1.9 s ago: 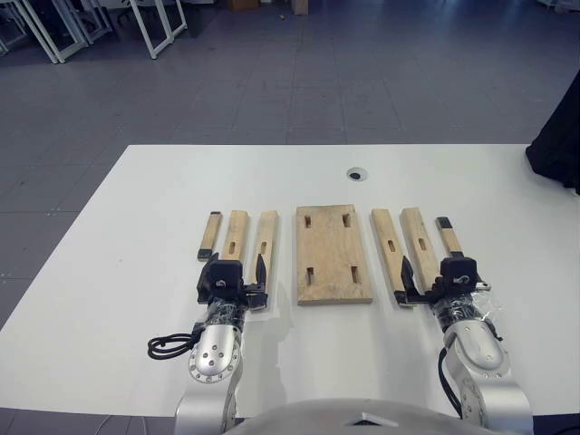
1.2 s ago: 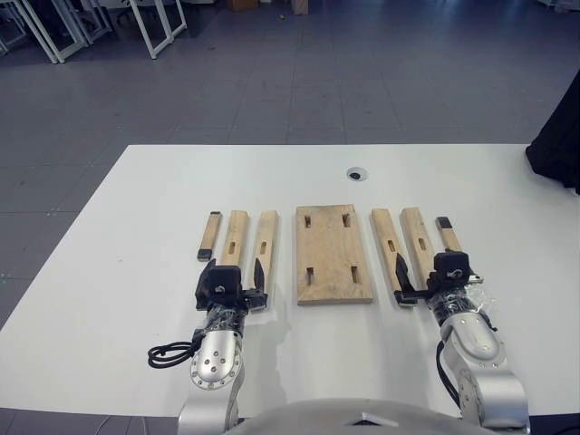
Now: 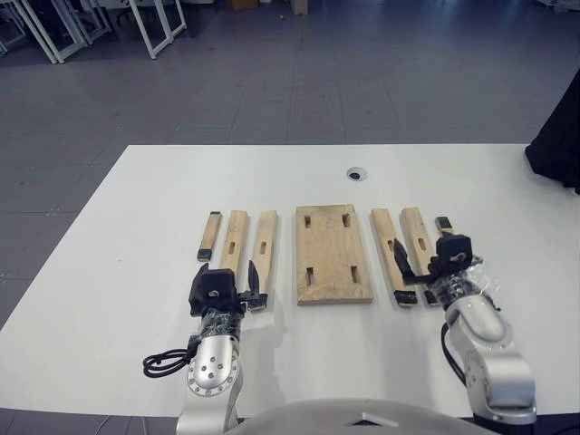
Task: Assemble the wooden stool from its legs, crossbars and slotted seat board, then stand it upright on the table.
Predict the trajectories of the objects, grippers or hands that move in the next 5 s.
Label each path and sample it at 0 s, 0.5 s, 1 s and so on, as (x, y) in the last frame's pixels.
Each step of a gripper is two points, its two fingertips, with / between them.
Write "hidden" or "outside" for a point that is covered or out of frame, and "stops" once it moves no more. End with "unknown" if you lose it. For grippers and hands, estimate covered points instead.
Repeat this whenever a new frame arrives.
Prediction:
short wooden crossbar with black ends: (450, 240) (450, 240) (452, 240) (438, 229) (397, 202) (357, 176) (313, 180) (301, 193) (301, 196) (306, 199) (196, 179)
left gripper: (207, 263)/(251, 260) (204, 256)/(249, 254) (208, 253)/(252, 252) (228, 240)/(263, 241) (262, 205)/(281, 210) (296, 170)/(299, 180) (311, 155)/(304, 167) (308, 151)/(303, 164) (304, 158)/(298, 172) (306, 163)/(300, 177) (182, 136)/(188, 137)
right gripper: (395, 238)/(443, 233) (433, 242)/(479, 237) (450, 247)/(483, 245) (437, 241)/(456, 239) (397, 218)/(416, 213) (357, 194)/(376, 186) (315, 196)/(332, 188) (305, 212)/(320, 204) (304, 217)/(320, 208) (295, 224)/(323, 206) (333, 224)/(371, 210)

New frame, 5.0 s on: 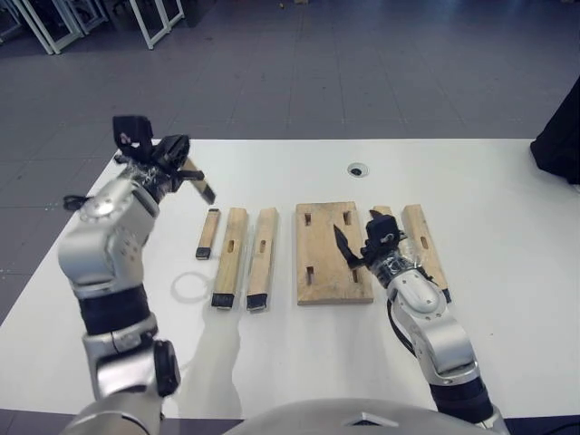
short wooden crossbar with black ends: (196, 179) (205, 212) (213, 224) (218, 233) stops
left gripper: (182, 136)/(188, 137) (186, 176)/(194, 174) (198, 192)/(206, 191) (206, 203)/(213, 202) (207, 204)/(214, 203) (210, 202)/(218, 201) (198, 201)/(223, 199) (178, 165)/(216, 163) (156, 120)/(205, 119) (172, 170)/(218, 170) (212, 285)/(246, 285)
right gripper: (333, 224)/(371, 210) (351, 219)/(390, 209) (351, 219)/(389, 209) (350, 219)/(388, 209) (350, 217)/(388, 207) (350, 214)/(389, 204) (349, 213)/(389, 204) (349, 213)/(389, 205) (350, 213)/(390, 206) (352, 216)/(391, 209) (355, 220)/(394, 213)

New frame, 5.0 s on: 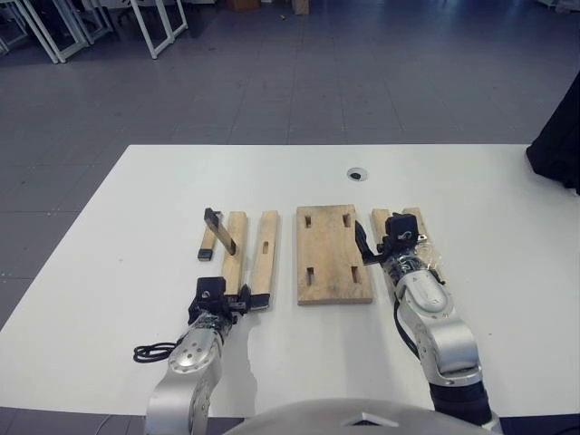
slotted wooden seat board: (331, 254) (331, 254) (331, 254) (331, 254) (330, 254) (329, 255) (327, 255) (316, 282) (310, 300) (309, 295) (308, 287)
short wooden crossbar with black ends: (220, 232) (215, 231) (204, 98) (245, 77) (285, 61) (321, 54) (357, 46) (356, 126) (349, 197) (349, 206) (345, 205)
slotted wooden leg with black tip: (233, 260) (229, 259) (256, 130) (312, 104) (356, 86) (384, 80) (412, 74) (403, 141) (389, 205) (388, 217) (384, 216)
slotted wooden leg with black tip: (265, 259) (265, 259) (265, 259) (265, 259) (265, 259) (265, 259) (265, 259) (259, 258) (256, 257) stops
left gripper: (212, 285)/(246, 285) (217, 277)/(239, 275) (253, 169)/(263, 167) (282, 168)/(293, 167) (298, 179)/(311, 184) (294, 211)/(309, 223) (290, 242)/(306, 263) (276, 269)/(286, 294) (268, 280)/(273, 305) (265, 274)/(272, 299) (261, 264)/(272, 288)
right gripper: (355, 220)/(394, 213) (369, 197)/(411, 191) (352, 168)/(388, 163) (326, 133)/(335, 141) (320, 109)/(314, 124) (344, 101)/(343, 115) (369, 92)/(371, 106) (367, 162)/(372, 164) (360, 227)/(367, 221) (363, 242)/(371, 230) (367, 249)/(376, 229)

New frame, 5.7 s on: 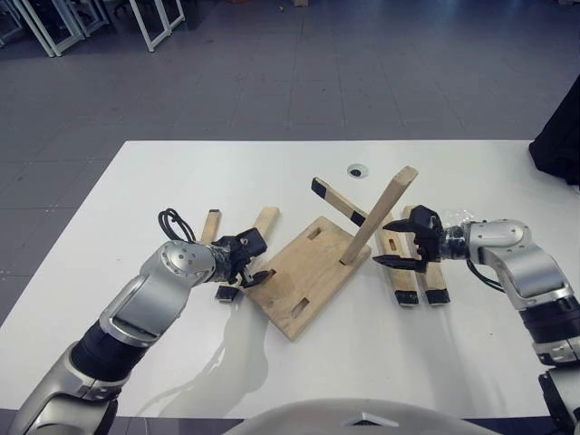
slotted wooden seat board: (306, 276) (306, 276) (308, 277) (314, 282) (315, 283) (317, 284) (321, 283) stops
short wooden crossbar with black ends: (340, 202) (340, 202) (334, 202) (311, 200) (307, 200) (303, 201) stops
slotted wooden leg with black tip: (380, 215) (380, 215) (375, 210) (355, 193) (351, 192) (346, 191) (341, 187) stops
slotted wooden leg with black tip: (425, 256) (425, 256) (425, 256) (425, 255) (422, 255) (423, 243) (438, 186) (315, 124) (250, 141) (213, 150) (199, 157)
left gripper: (254, 248)/(271, 273) (236, 209)/(256, 235) (250, 244)/(259, 272) (267, 272)/(274, 302) (268, 283)/(274, 314) (273, 283)/(281, 315) (296, 241)/(316, 273) (305, 177)/(310, 191) (299, 162)/(292, 169) (272, 153)/(264, 159) (248, 157)/(248, 163)
right gripper: (372, 258)/(382, 227) (373, 251)/(392, 222) (422, 197)/(459, 180) (429, 237)/(463, 227) (423, 258)/(451, 252) (420, 265)/(444, 261) (433, 214)/(459, 209) (344, 191)/(370, 177) (303, 217)/(324, 197) (319, 243)/(339, 222) (347, 260)/(367, 237)

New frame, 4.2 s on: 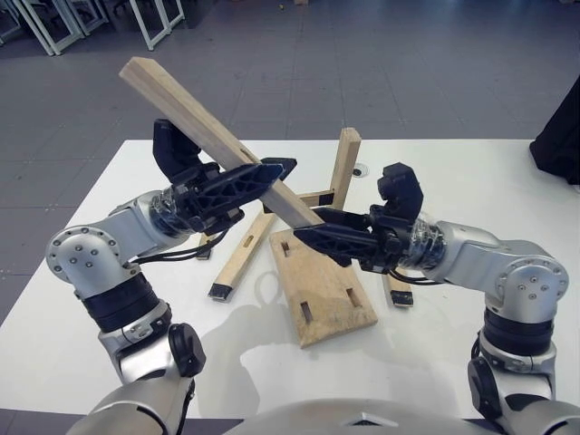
slotted wooden seat board: (322, 283) (322, 283) (322, 283) (322, 283) (322, 283) (324, 284) (333, 288) stops
short wooden crossbar with black ends: (299, 201) (299, 201) (299, 201) (299, 201) (299, 201) (300, 203) (306, 208) (307, 210) (306, 210) (308, 208) (315, 209)
slotted wooden leg with black tip: (340, 187) (340, 187) (340, 187) (340, 187) (340, 187) (341, 187) (346, 190) (346, 190) (345, 190) (347, 191) (357, 192)
slotted wooden leg with black tip: (233, 156) (200, 147) (204, 170) (218, 200) (215, 193) (216, 194) (235, 214) (250, 218) (259, 216) (267, 212) (275, 210)
left gripper: (296, 161)/(284, 168) (256, 148)/(251, 153) (249, 169)/(252, 176) (251, 198)/(261, 209) (249, 188)/(259, 200) (251, 190)/(261, 202) (267, 211)/(276, 224) (277, 217)/(287, 232) (282, 216)/(293, 231) (287, 215)/(300, 229) (294, 215)/(306, 230)
right gripper: (294, 232)/(312, 209) (337, 251)/(357, 230) (348, 266)/(367, 240) (353, 281)/(369, 248) (356, 309)/(367, 275) (356, 301)/(369, 268) (369, 301)/(378, 266) (375, 300)/(380, 265) (373, 299)/(379, 265) (371, 300)/(376, 266) (331, 226)/(348, 210)

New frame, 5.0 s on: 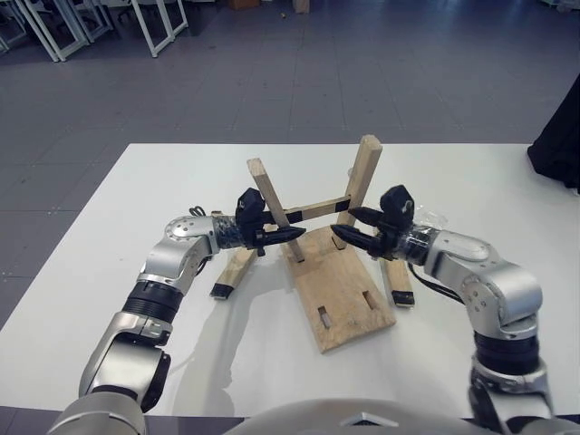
slotted wooden seat board: (336, 287) (339, 287) (340, 287) (335, 287) (329, 283) (323, 277) (317, 271) stops
short wooden crossbar with black ends: (315, 209) (321, 209) (323, 209) (319, 209) (318, 206) (318, 201) (319, 195) stops
short wooden crossbar with black ends: (209, 236) (209, 236) (209, 236) (209, 236) (210, 236) (210, 236) (211, 236) (208, 235) (204, 235) (232, 210) (283, 169)
slotted wooden leg with black tip: (275, 210) (281, 210) (283, 209) (278, 208) (276, 202) (278, 194) (279, 186) stops
left gripper: (294, 215)/(306, 230) (298, 215)/(310, 230) (300, 215)/(312, 230) (296, 215)/(308, 230) (270, 221)/(286, 233) (232, 231)/(254, 238) (195, 241)/(221, 243) (184, 246)/(208, 245) (190, 248)/(206, 247) (220, 227)/(234, 229) (266, 192)/(282, 198)
right gripper: (331, 226)/(348, 210) (314, 199)/(334, 189) (387, 192)/(405, 184) (395, 191)/(408, 184) (359, 204)/(371, 197) (351, 230)/(363, 221) (343, 255)/(354, 245) (340, 260)/(351, 250) (341, 252)/(351, 242) (331, 210)/(341, 206) (316, 146)/(324, 151)

